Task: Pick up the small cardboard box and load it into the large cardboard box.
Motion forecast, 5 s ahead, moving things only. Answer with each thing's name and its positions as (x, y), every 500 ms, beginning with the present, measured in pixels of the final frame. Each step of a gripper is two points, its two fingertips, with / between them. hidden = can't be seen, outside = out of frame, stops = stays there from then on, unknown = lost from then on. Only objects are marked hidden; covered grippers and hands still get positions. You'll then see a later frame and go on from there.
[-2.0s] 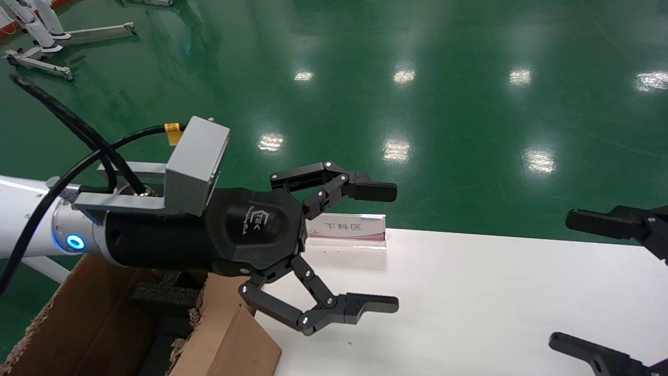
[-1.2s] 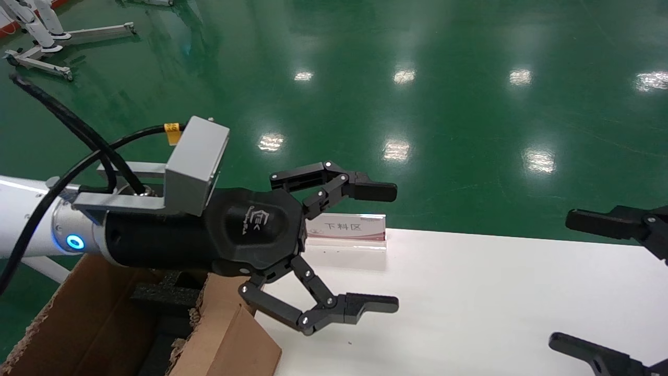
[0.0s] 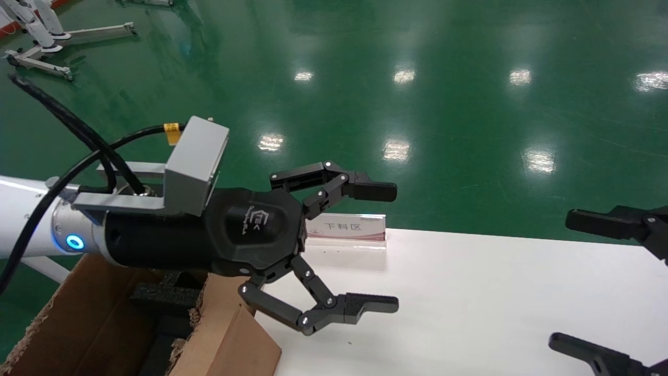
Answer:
robot's left gripper: (397, 323)/(403, 222) (359, 358)/(376, 282) (306, 340)/(320, 279) (263, 334)/(267, 279) (231, 353)/(225, 300) outside/(197, 328) outside/(190, 348) outside/(193, 358) outside/(195, 361) outside/(196, 362) outside/(199, 368)
robot's right gripper: (638, 355)/(647, 240) (638, 355)/(647, 240) (638, 355)/(647, 240) (638, 355)/(647, 240) (638, 355)/(647, 240) (638, 355)/(647, 240) (638, 355)/(647, 240) (638, 355)/(647, 240) (638, 355)/(647, 240) (637, 354)/(646, 241) (626, 338)/(635, 247)

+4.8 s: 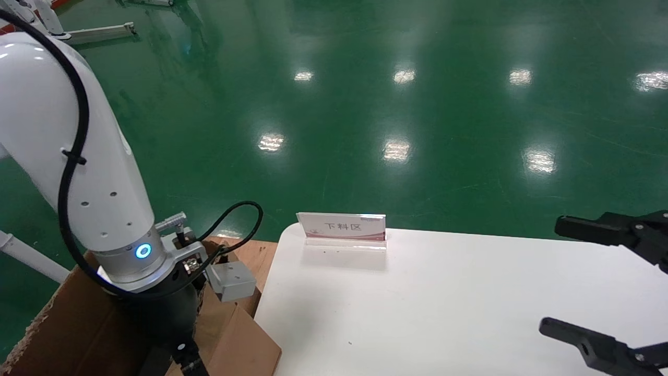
small cardboard box: (222, 368) (225, 370) (248, 278) (204, 189) (108, 224) (25, 287) (35, 330) (51, 339) (68, 339) (65, 335) (63, 334)
robot's left gripper: outside/(197, 364) outside/(208, 364) (244, 290)/(238, 277) (198, 197)/(189, 185) (75, 252)/(66, 238) outside outside (28, 358)/(16, 352) (57, 354)/(46, 348) (57, 346)/(46, 341) (54, 339)/(42, 334)
robot's right gripper: (632, 347)/(642, 243) (619, 325)/(627, 254) (611, 295)/(614, 274) (611, 287)/(611, 282) (611, 287)/(612, 282) (612, 301)/(615, 270) (621, 329)/(629, 252) (634, 349)/(643, 242) (638, 354)/(647, 240) stops

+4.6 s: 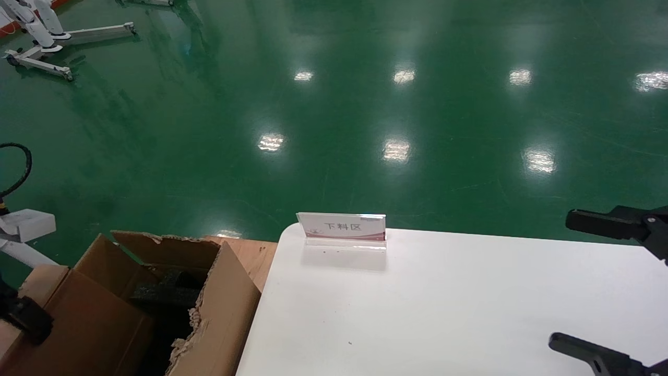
small cardboard box: (64, 334) (63, 334) (62, 333) (61, 332) (64, 339) (67, 346) (71, 353) (93, 357) (114, 360) (127, 362) (127, 362)
robot's left gripper: (56, 344)/(44, 339) (54, 339)/(42, 334) (56, 334)/(43, 329) (59, 336)/(47, 332) (63, 348)/(52, 344) (64, 360)/(54, 356) (64, 365)/(55, 362) (65, 367)/(55, 363) (71, 367)/(51, 359) (105, 348)/(77, 332) (151, 317)/(134, 291)

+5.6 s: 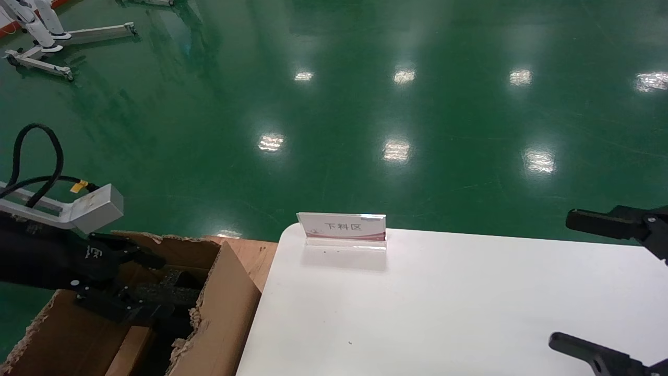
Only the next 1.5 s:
robot's left gripper: (177, 313)/(176, 272) (199, 307)/(199, 265) (227, 305)/(229, 259) (259, 306)/(264, 256)

